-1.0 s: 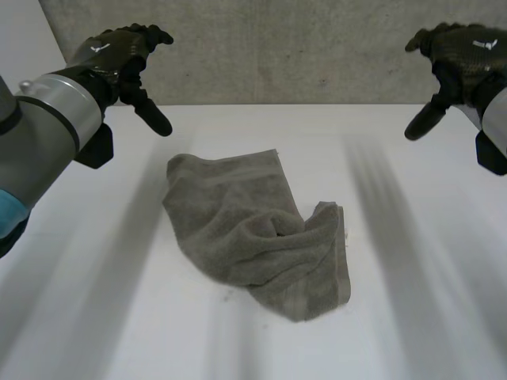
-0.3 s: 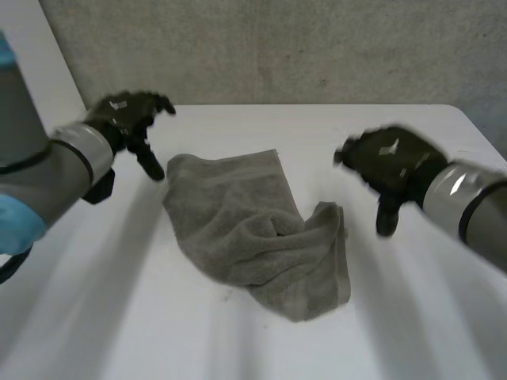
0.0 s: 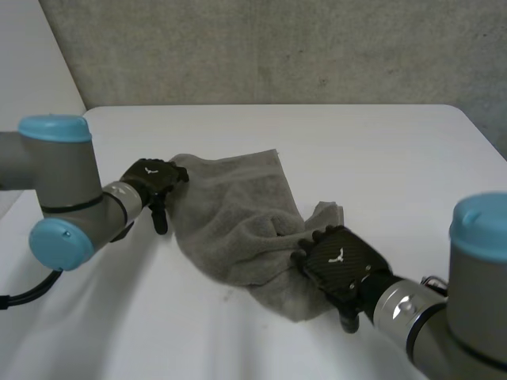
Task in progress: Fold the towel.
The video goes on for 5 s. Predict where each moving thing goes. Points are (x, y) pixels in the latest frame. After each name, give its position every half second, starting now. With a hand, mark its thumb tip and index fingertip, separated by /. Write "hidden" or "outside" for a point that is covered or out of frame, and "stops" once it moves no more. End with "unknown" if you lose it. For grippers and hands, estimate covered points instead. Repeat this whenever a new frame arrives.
gray towel: (253, 233) (248, 227) (244, 190) (252, 207) (258, 220) (258, 220) (260, 220) (269, 218) (279, 216) (267, 135) (250, 131)
left robot hand: (162, 232)/(187, 180) (165, 200)/(177, 180) (124, 119)/(136, 95) (137, 157)/(153, 111) (147, 191)/(164, 131) (143, 207)/(155, 160) (145, 206)/(154, 167) (134, 183)/(146, 156) (124, 160)/(138, 146) (124, 49)/(137, 33) (133, 148)/(144, 132)
right robot hand: (350, 329)/(293, 258) (329, 272)/(305, 248) (416, 138)/(395, 116) (399, 171)/(379, 134) (382, 208)/(362, 158) (360, 249)/(341, 204) (344, 246)/(324, 201) (389, 203)/(368, 171) (434, 160)/(412, 141) (417, 30)/(402, 19) (367, 150)/(346, 124)

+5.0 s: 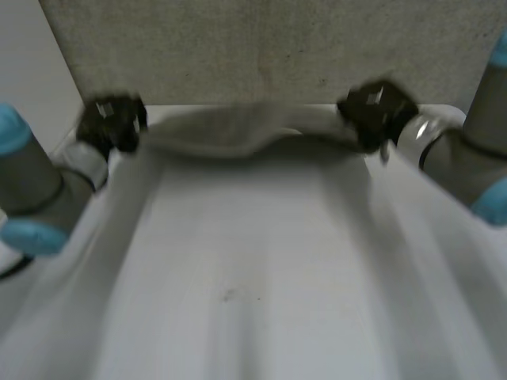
gray towel: (250, 131) (268, 187) (274, 189) (273, 230) (270, 225) (268, 220) (273, 216) (305, 217) (275, 226) (273, 227) (261, 224)
left robot hand: (133, 148)/(144, 132) (139, 228)/(157, 199) (135, 239)/(151, 207) (67, 252)/(93, 221) (89, 244)/(114, 199) (111, 235)/(135, 177) (129, 229)/(152, 160) (133, 231)/(153, 160) (135, 234)/(154, 161) (139, 234)/(158, 162) (151, 204)/(170, 126)
right robot hand: (367, 150)/(346, 124) (425, 227)/(405, 202) (441, 232)/(425, 207) (473, 258)/(429, 226) (453, 260)/(414, 218) (434, 261)/(399, 209) (415, 246)/(386, 192) (402, 166)/(381, 137) (213, 255)/(194, 237) (349, 275)/(311, 217) (274, 217)/(250, 192)

